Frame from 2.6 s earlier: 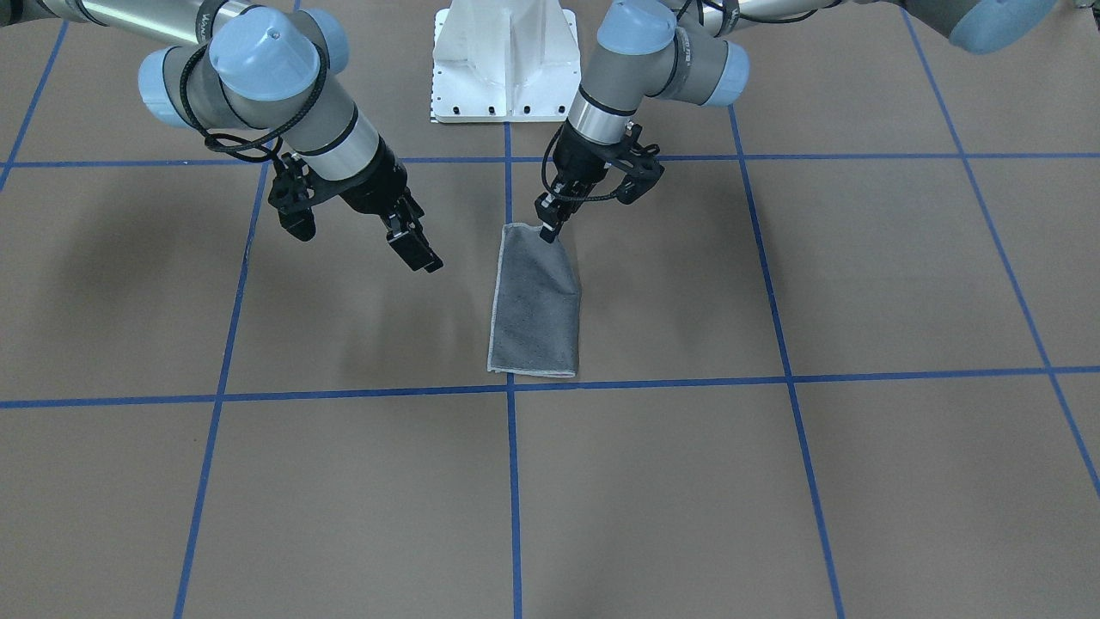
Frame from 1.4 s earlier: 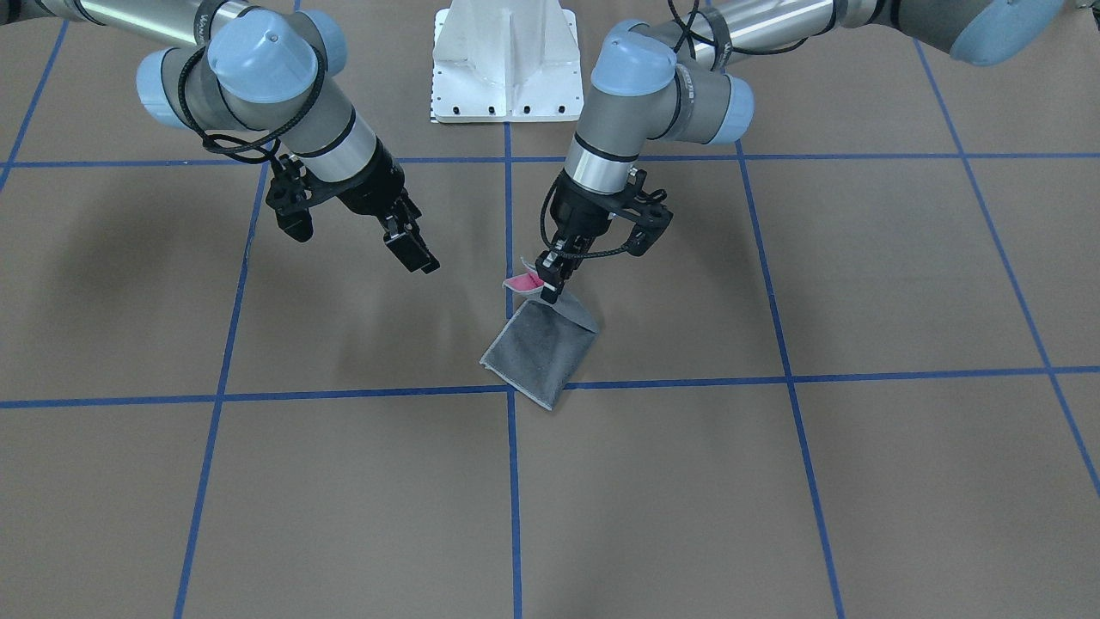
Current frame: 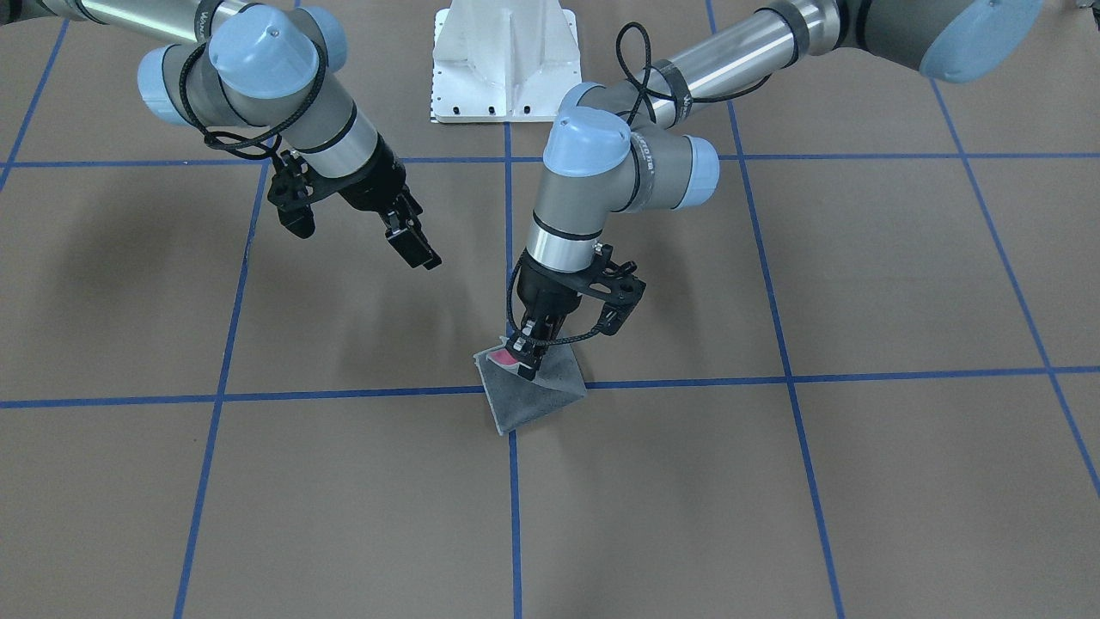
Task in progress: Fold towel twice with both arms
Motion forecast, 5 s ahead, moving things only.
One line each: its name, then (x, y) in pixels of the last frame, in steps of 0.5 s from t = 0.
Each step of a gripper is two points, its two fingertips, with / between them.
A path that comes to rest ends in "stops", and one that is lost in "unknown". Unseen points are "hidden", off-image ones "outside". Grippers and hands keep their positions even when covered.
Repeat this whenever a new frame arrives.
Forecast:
grey towel with pink inner side: (529, 385) (522, 390) (515, 394) (509, 396) (503, 398) stops
robot's left gripper: (528, 375)/(527, 375) (513, 389)/(512, 389) (499, 397)/(499, 397) (484, 409)/(483, 410) (470, 409)/(450, 430) (469, 396)/(429, 435) (523, 376)/(489, 417) (627, 336)/(599, 374) (645, 327)/(618, 363) stops
robot's right gripper: (435, 264)/(418, 217) (423, 269)/(406, 222) (405, 273)/(385, 227) (393, 277)/(374, 231) (382, 276)/(365, 230) (381, 275)/(364, 228) (431, 285)/(410, 243) (486, 327)/(462, 286) (501, 350)/(477, 315) (503, 364)/(478, 332) (497, 372)/(476, 344)

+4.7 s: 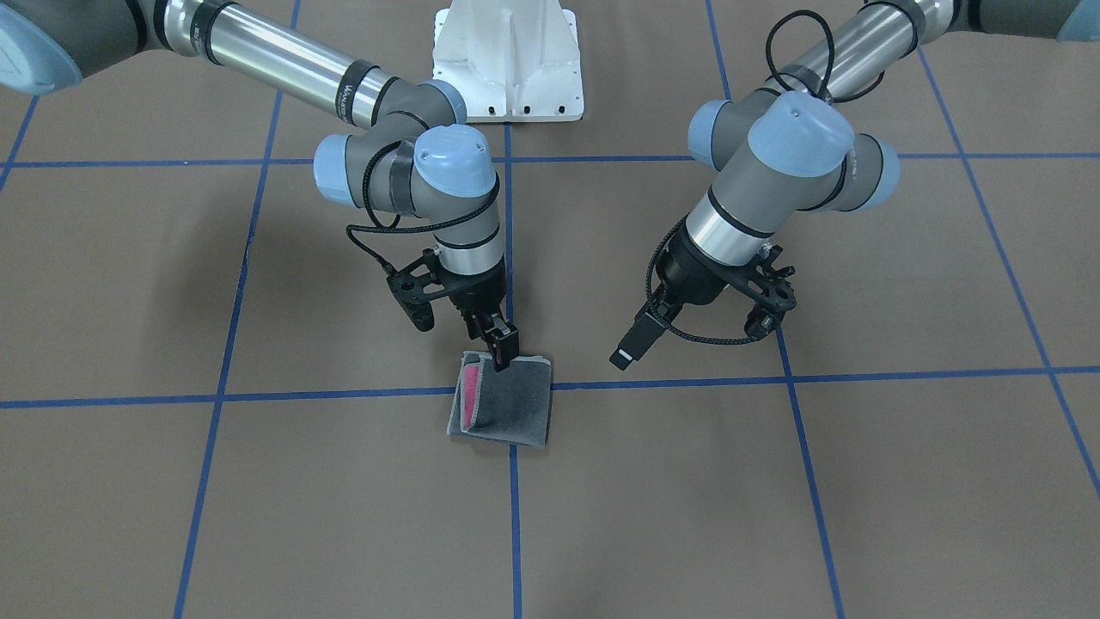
grey towel with pink inner side: (500, 399) (500, 399) (500, 399) (498, 399) (492, 399) (486, 399) (476, 398) (466, 397) stops
robot's left gripper: (644, 327)/(617, 363) (643, 327)/(616, 363) (644, 328)/(617, 364) (642, 328)/(615, 364) (638, 331)/(611, 367) (631, 330)/(603, 365) (630, 330)/(602, 365) (630, 330)/(602, 365) (629, 330)/(601, 365) (646, 329)/(615, 360) (768, 281)/(723, 294)
robot's right gripper: (501, 368)/(478, 338) (497, 372)/(477, 345) (489, 362)/(487, 359) (483, 366)/(483, 366) (470, 375)/(470, 375) (448, 366)/(448, 366) (430, 370)/(430, 370) (421, 377)/(421, 377) (415, 400)/(398, 376) (377, 418)/(342, 373) (243, 389)/(195, 355)

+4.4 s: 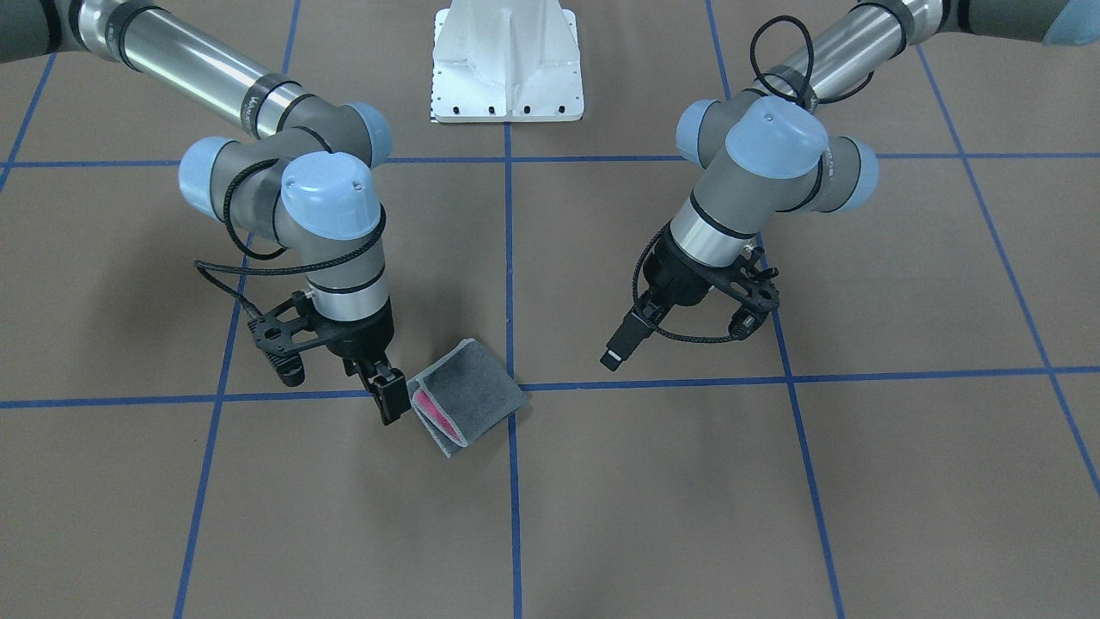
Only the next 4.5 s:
robot's left gripper: (638, 330)/(609, 363) (741, 290)/(699, 307) (905, 245)/(847, 243) (1005, 208)/(944, 198) (1051, 194)/(990, 185) (1077, 195)/(1015, 191) outside/(1045, 190) outside/(1061, 192) stops
robot's right gripper: (391, 419)/(357, 374) (272, 396)/(226, 359) (110, 338)/(48, 320) outside outside stops

